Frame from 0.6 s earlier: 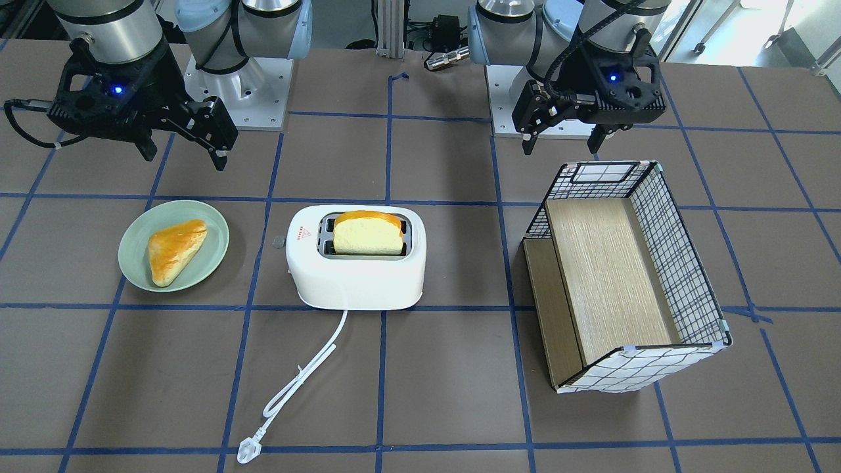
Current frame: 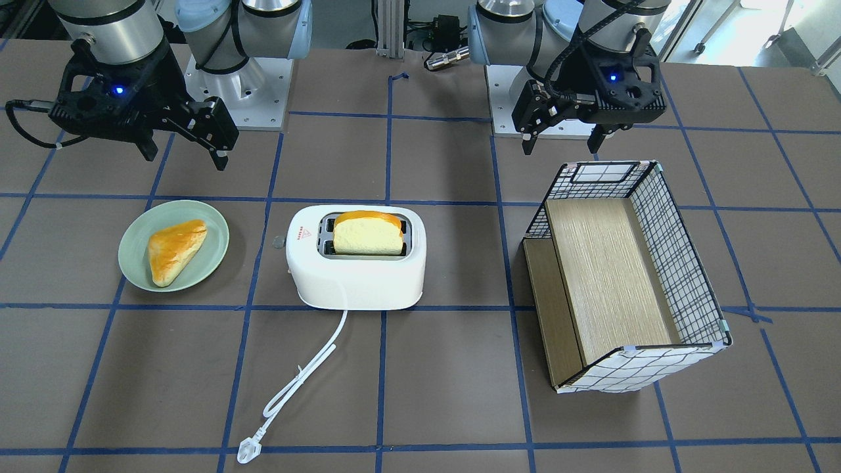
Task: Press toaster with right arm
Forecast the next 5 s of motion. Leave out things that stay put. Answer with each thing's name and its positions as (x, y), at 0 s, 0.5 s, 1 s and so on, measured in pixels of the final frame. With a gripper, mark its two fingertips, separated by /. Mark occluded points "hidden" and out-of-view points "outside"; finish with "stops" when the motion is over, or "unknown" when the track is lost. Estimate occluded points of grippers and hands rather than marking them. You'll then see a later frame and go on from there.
robot's right gripper: (221, 166)/(157, 157) (218, 163)/(152, 154) (222, 164)/(157, 156) (223, 163)/(158, 155) (224, 163)/(160, 155) (221, 166)/(157, 158) (210, 174)/(174, 171) (206, 192)/(205, 192) (236, 224)/(236, 224) (252, 236)/(252, 236) (261, 236)/(261, 236)

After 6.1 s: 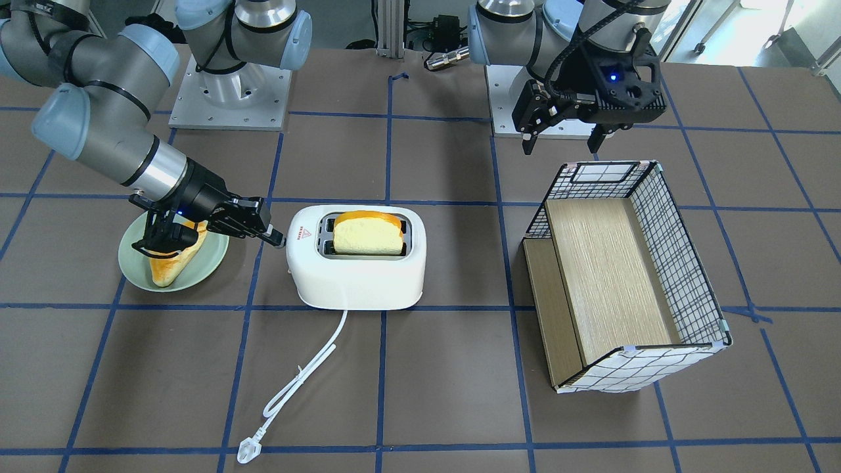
robot's right gripper: (280, 240)/(279, 240) (281, 243)/(281, 243) (282, 248)/(281, 248) (281, 252)/(281, 252) (281, 253)/(281, 253) (278, 255)/(268, 255) (262, 246)/(228, 241) (231, 221)/(189, 211) (202, 195)/(149, 182) (210, 172)/(150, 160) (229, 159)/(167, 146)

